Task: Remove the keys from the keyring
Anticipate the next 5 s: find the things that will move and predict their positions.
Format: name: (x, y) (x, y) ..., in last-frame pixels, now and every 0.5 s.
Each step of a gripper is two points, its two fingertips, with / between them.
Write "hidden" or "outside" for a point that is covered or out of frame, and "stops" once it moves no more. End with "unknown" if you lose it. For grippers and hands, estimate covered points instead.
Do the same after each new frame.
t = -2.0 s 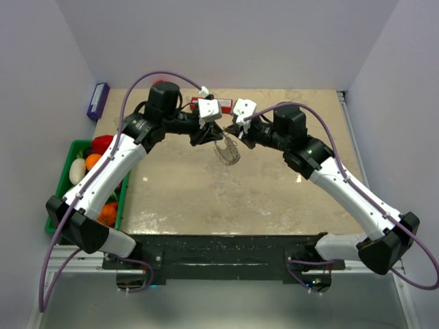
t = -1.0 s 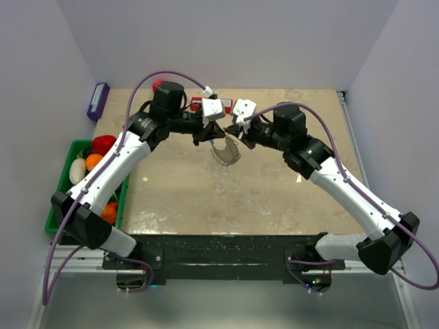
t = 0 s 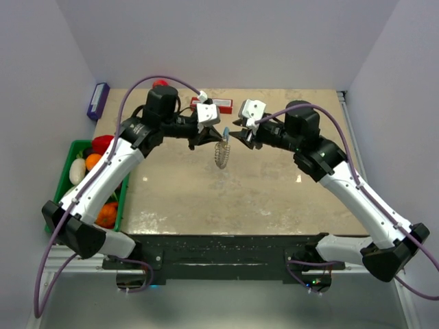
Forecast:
metal keyring holder with blue handle: (223, 147) (224, 152) (224, 154) stops
robot's right gripper: (229, 133)/(233, 123) (224, 142)/(225, 136) (229, 143)/(230, 140) (228, 144)/(228, 141) (225, 137)/(225, 132) (224, 141)/(224, 135) (221, 146)/(221, 141) (222, 141)/(222, 137) (221, 142)/(222, 139) (223, 146)/(223, 146) (226, 141)/(226, 141)

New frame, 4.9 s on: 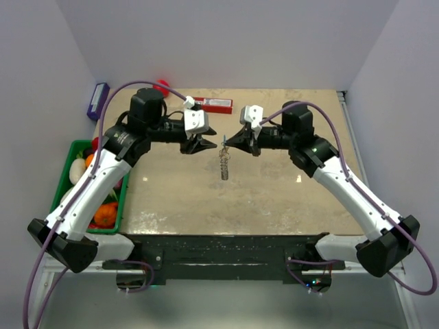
robot's left gripper: (216, 134)/(217, 145) (218, 136)/(218, 145) (217, 135)/(218, 142) (220, 138)/(220, 142) (222, 141)/(222, 143) stops
robot's right gripper: (226, 142)/(226, 142) (225, 134)/(225, 134) (229, 136)/(229, 135) (228, 139)/(228, 139) (227, 139)/(227, 138) (227, 139)/(227, 138) (227, 138)/(227, 138) (226, 140)/(226, 139) (226, 140)/(226, 140) (226, 142)/(226, 135) (224, 128)/(225, 117)

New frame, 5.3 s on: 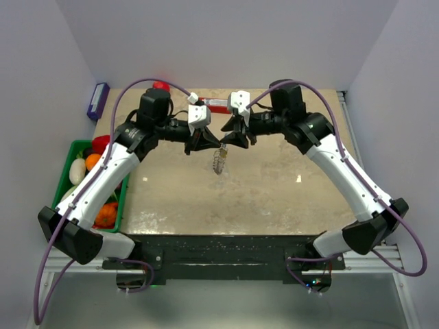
metal keyring holder with blue handle: (222, 154) (221, 154) (220, 155) (220, 153) (220, 151) (220, 152) (221, 154) (221, 159) (219, 163) (221, 155) (222, 154)
robot's left gripper: (220, 144)/(220, 144) (219, 141)/(219, 141) (219, 141)/(219, 141) (218, 142)/(218, 142) (218, 142)/(218, 142) (218, 141)/(218, 141) (216, 137)/(217, 144) (213, 133)/(214, 142) (218, 140)/(218, 146) stops
robot's right gripper: (221, 141)/(221, 130) (224, 139)/(225, 130) (219, 141)/(220, 132) (218, 140)/(219, 133) (218, 143)/(219, 138) (218, 140)/(218, 140) (220, 143)/(220, 143) (225, 141)/(225, 141) (221, 145)/(221, 145) stops

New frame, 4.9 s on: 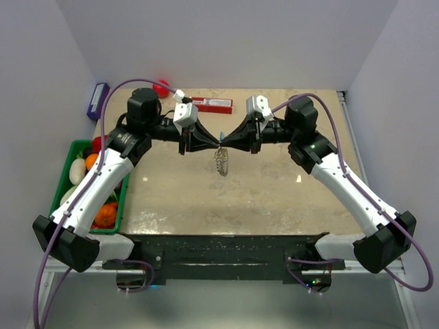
metal keyring holder with blue handle: (222, 154) (223, 153) (221, 156) (216, 152) (214, 155) (212, 158) (214, 155) (213, 158) (212, 153) (217, 150) (223, 150)
small brass key: (223, 151) (223, 151) (223, 151) (218, 150) (216, 153) (214, 156) (216, 153) (217, 152) (214, 149) (217, 146) (220, 145)
robot's left gripper: (219, 142)/(219, 145) (219, 144)/(219, 145) (219, 144)/(219, 144) (214, 143)/(214, 143) (212, 146)/(212, 146) (211, 144)/(211, 144) stops
robot's right gripper: (220, 142)/(220, 142) (219, 142)/(219, 142) (220, 142)/(220, 141) (224, 143)/(224, 128) (226, 143)/(227, 131) (227, 155)/(228, 143) (221, 154)/(222, 143) (215, 154)/(216, 145) (212, 148)/(212, 148) (218, 145)/(218, 144) (220, 145)/(220, 145)

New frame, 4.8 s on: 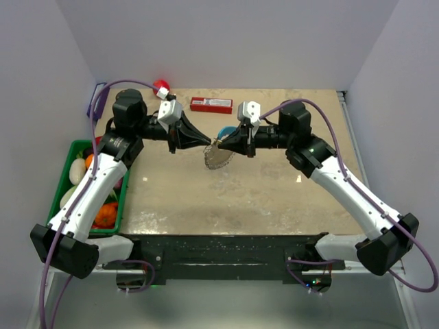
metal keyring holder with blue handle: (222, 148) (224, 151) (220, 152) (218, 153) (217, 152) (211, 154) (212, 153) (208, 153) (209, 157) (213, 158) (215, 155)
small brass key: (219, 144) (221, 146) (220, 143) (220, 139) (220, 135) (216, 134) (213, 134) (212, 134) (212, 138) (214, 139) (216, 146)
robot's right gripper: (219, 144)/(219, 143) (220, 145)/(220, 145) (219, 145)/(219, 145) (223, 138)/(223, 137) (223, 134)/(223, 134) (217, 134)/(217, 134) (215, 133)/(215, 133) (211, 134)/(211, 134) (210, 137)/(211, 131) (211, 140)/(211, 130) (217, 142)/(217, 133)

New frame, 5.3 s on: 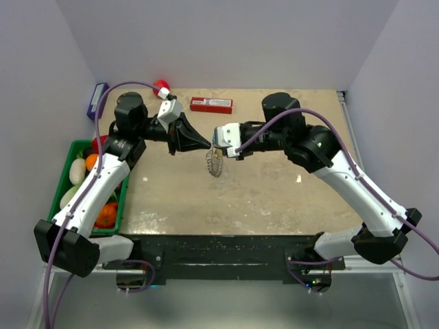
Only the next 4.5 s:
robot's left gripper: (211, 145)/(211, 145) (210, 146)/(210, 146) (209, 146)/(209, 146) (209, 147)/(209, 147) (209, 146)/(209, 146) (209, 146)/(209, 146) (209, 145)/(209, 145) (209, 143)/(209, 143) (208, 137)/(208, 137) (210, 136)/(210, 136)
robot's right gripper: (216, 145)/(215, 138) (222, 152)/(222, 147) (218, 146)/(218, 144) (215, 152)/(216, 147) (217, 152)/(217, 147) (214, 147)/(214, 146) (217, 139)/(217, 139) stops

